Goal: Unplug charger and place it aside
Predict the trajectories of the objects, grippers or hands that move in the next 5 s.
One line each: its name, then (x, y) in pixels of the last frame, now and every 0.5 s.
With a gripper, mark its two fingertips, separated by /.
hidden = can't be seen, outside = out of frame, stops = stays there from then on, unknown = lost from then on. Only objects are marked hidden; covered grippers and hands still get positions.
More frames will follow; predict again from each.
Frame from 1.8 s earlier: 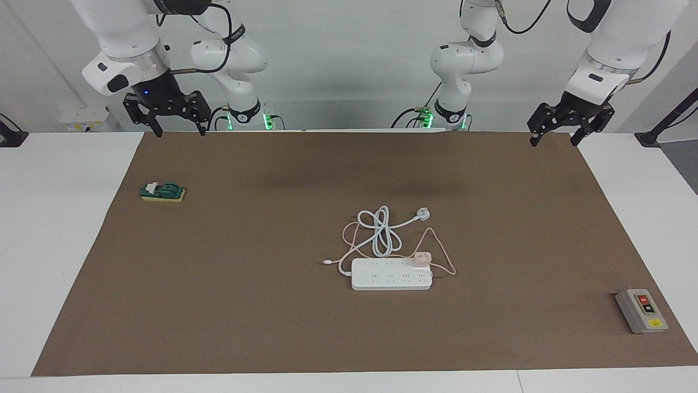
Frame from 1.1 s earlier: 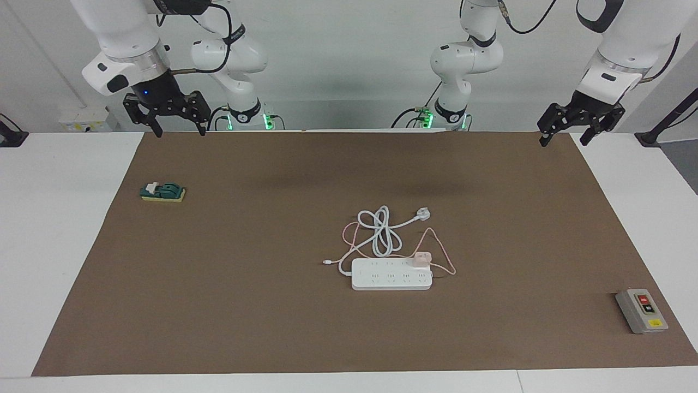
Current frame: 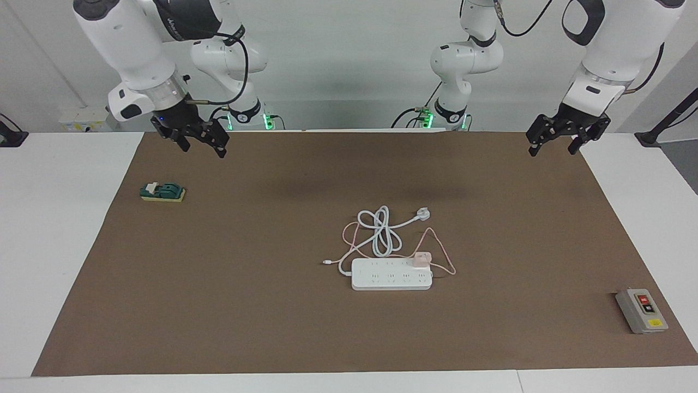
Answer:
robot's left gripper: (534, 155)/(570, 152) (513, 175)/(538, 164) (499, 175)/(513, 156) (462, 228)/(462, 199) (427, 263)/(424, 234) (429, 273)/(425, 244) (425, 273)/(422, 244) (423, 271)/(421, 249) (422, 267)/(421, 258) stops
robot's right gripper: (193, 150)/(226, 157) (270, 189)/(288, 207) (331, 222)/(338, 251) (344, 239)/(349, 271) (351, 259)/(355, 290) (367, 263)/(371, 294) (369, 264)/(373, 295) (368, 263)/(372, 293) (360, 263)/(364, 293) (360, 260)/(365, 290) (360, 256)/(366, 286)

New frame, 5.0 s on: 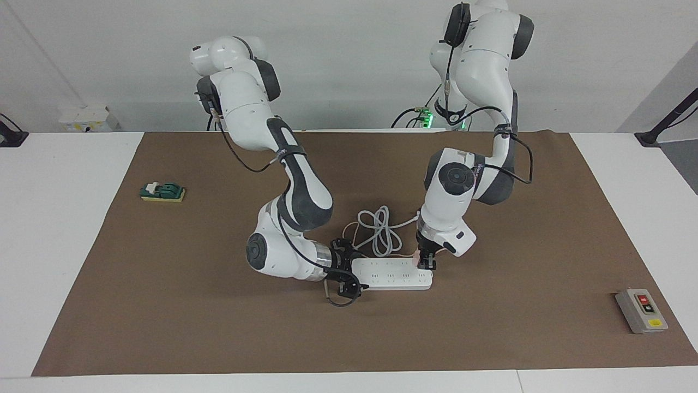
robot's right gripper: (360, 256)/(366, 286) (366, 261)/(372, 291) (366, 266)/(372, 295) (365, 266)/(372, 295) (363, 263)/(368, 293) (374, 256)/(381, 286) (376, 262)/(384, 291) (373, 261)/(381, 290) stops

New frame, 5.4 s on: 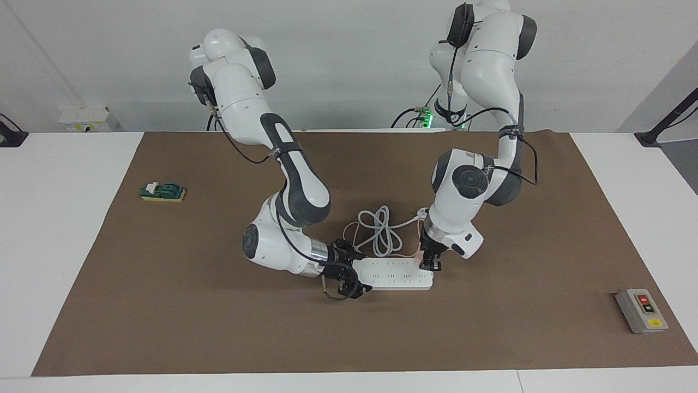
pink charger with cable: (422, 260) (422, 260) (422, 260) (422, 260) (422, 260) (422, 260) (447, 256) (476, 252) (557, 225) (556, 245) (541, 265)
robot's left gripper: (424, 267)/(423, 258) (425, 267)/(423, 258) (425, 267)/(423, 258) (425, 267)/(423, 258) (425, 267)/(424, 258) (425, 267)/(424, 258) (425, 267)/(424, 258) (477, 260)/(475, 250) (556, 232)/(556, 223) (561, 229)/(572, 213) (562, 206)/(588, 190)
robot's right gripper: (363, 259)/(370, 288) (361, 257)/(368, 286) (360, 256)/(369, 283) (359, 258)/(367, 285) (356, 261)/(364, 288) (357, 262)/(363, 289) (357, 263)/(362, 289) (357, 263)/(361, 289) (357, 263)/(361, 289) (355, 263)/(359, 291) (342, 262)/(342, 292)

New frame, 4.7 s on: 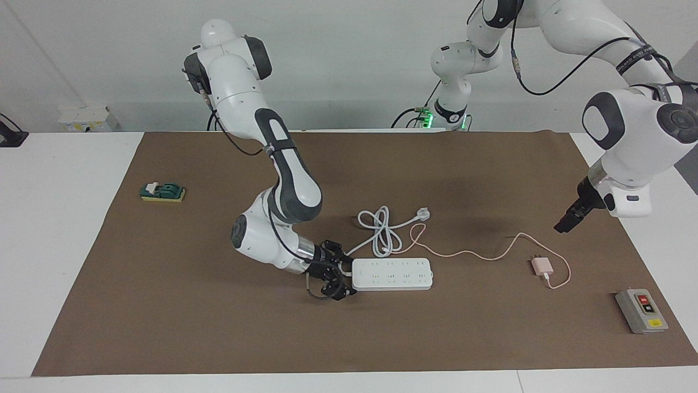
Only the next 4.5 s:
robot's left gripper: (560, 228)/(578, 207) (556, 177)/(587, 166) (554, 145)/(589, 138) (547, 145)/(581, 141) (539, 149)/(575, 146) stops
robot's right gripper: (351, 264)/(353, 292) (330, 254)/(332, 283) (274, 227)/(280, 253) (232, 213)/(254, 229) (188, 192)/(224, 195) (170, 162)/(208, 160) stops

